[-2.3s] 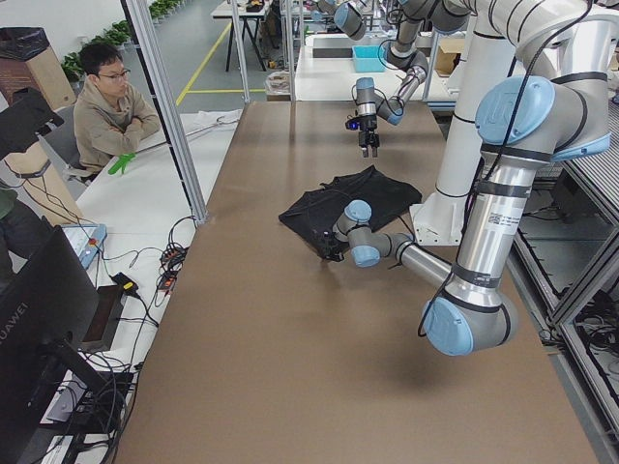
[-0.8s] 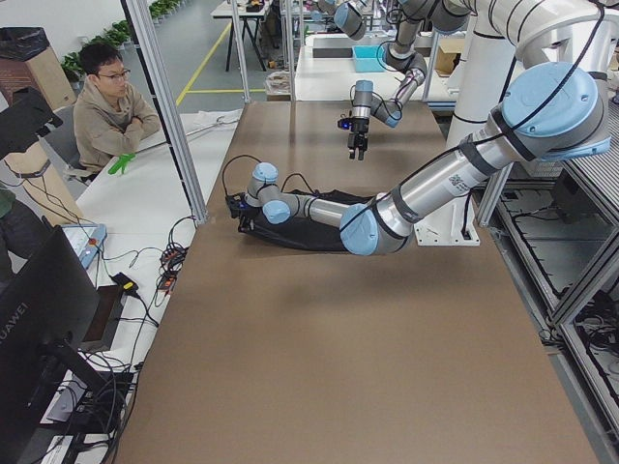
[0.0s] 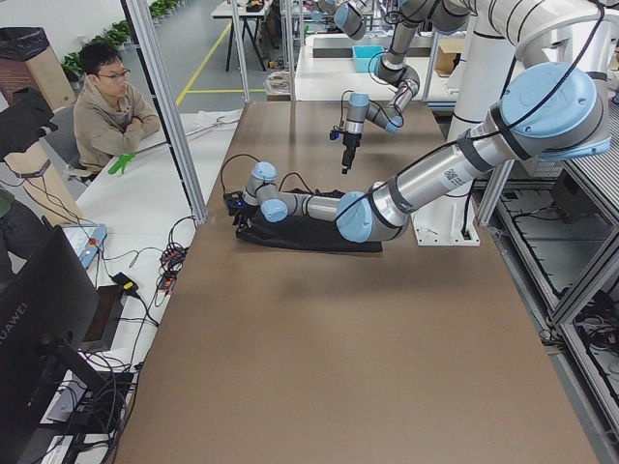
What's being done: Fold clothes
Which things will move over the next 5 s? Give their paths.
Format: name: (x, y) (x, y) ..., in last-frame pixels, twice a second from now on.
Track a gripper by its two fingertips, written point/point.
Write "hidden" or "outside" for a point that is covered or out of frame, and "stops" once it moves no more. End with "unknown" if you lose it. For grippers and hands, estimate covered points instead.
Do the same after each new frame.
left gripper: (240, 237)/(237, 234) (235, 243)/(234, 240) (229, 250)/(232, 247) (225, 256)/(230, 253) (227, 259)/(232, 256) (230, 262)/(235, 259) (230, 261)/(235, 258) (230, 260)/(235, 257) stops
right gripper: (343, 174)/(346, 173) (351, 185)/(355, 184) (359, 195)/(363, 196) (367, 205)/(370, 206) (367, 204)/(370, 205) (367, 204)/(370, 205) (370, 199)/(373, 200) (374, 194)/(377, 195) (377, 189)/(380, 189) stops

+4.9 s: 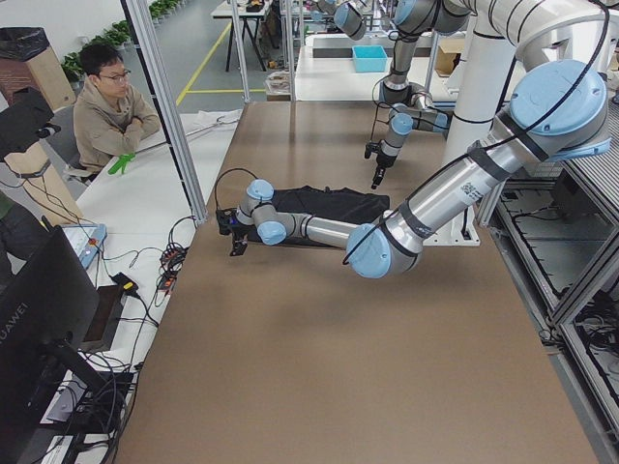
left gripper: (231, 256)/(236, 254) (234, 253)/(239, 252) (236, 251)/(240, 249) (237, 250)/(242, 248) (238, 249)/(242, 247) (238, 248)/(243, 246) (241, 248)/(246, 246) (251, 249)/(256, 248) (280, 251)/(284, 249) (324, 253)/(326, 249) (369, 255)/(369, 250)

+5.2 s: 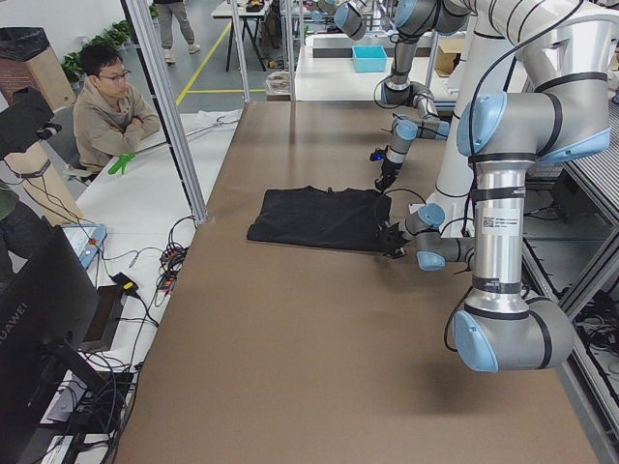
black T-shirt: (322, 218) (322, 218) (322, 218) (322, 218) (322, 217) (323, 216) (320, 216) (308, 216) (298, 214) (289, 213) (290, 214)
left gripper: (385, 256)/(384, 250) (385, 255)/(384, 250) (386, 253)/(385, 250) (386, 251)/(385, 248) (384, 240)/(383, 237) (383, 229)/(382, 226) (371, 219)/(370, 216) (323, 214)/(321, 211) (279, 224)/(276, 219) (239, 239)/(235, 231) (218, 259)/(215, 254)
right gripper: (377, 191)/(380, 192) (377, 191)/(380, 192) (377, 191)/(380, 192) (377, 191)/(380, 192) (376, 185)/(379, 186) (376, 180)/(379, 181) (367, 175)/(370, 176) (327, 171)/(330, 172) (291, 172)/(295, 174) (258, 174)/(265, 176) (258, 164)/(263, 165)

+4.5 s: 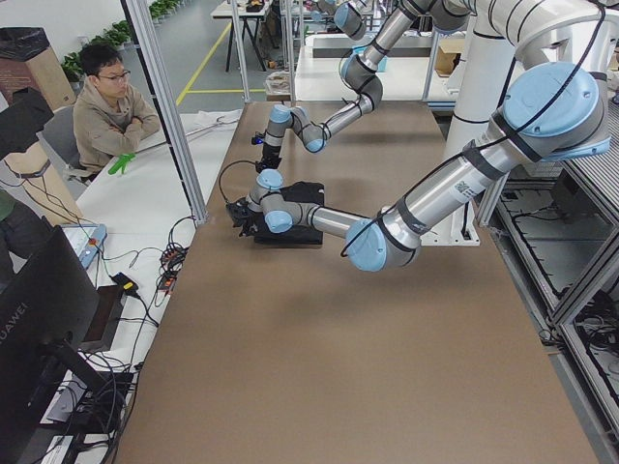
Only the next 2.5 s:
left gripper: (241, 237)/(237, 229) (220, 257)/(216, 252) (199, 278)/(196, 275) (187, 334)/(182, 332) (176, 397)/(169, 395) (166, 460)/(157, 459)
right gripper: (258, 175)/(265, 177) (258, 165)/(263, 166) (257, 154)/(261, 155) (266, 128)/(269, 129) (277, 99)/(280, 99) (288, 69)/(291, 70)

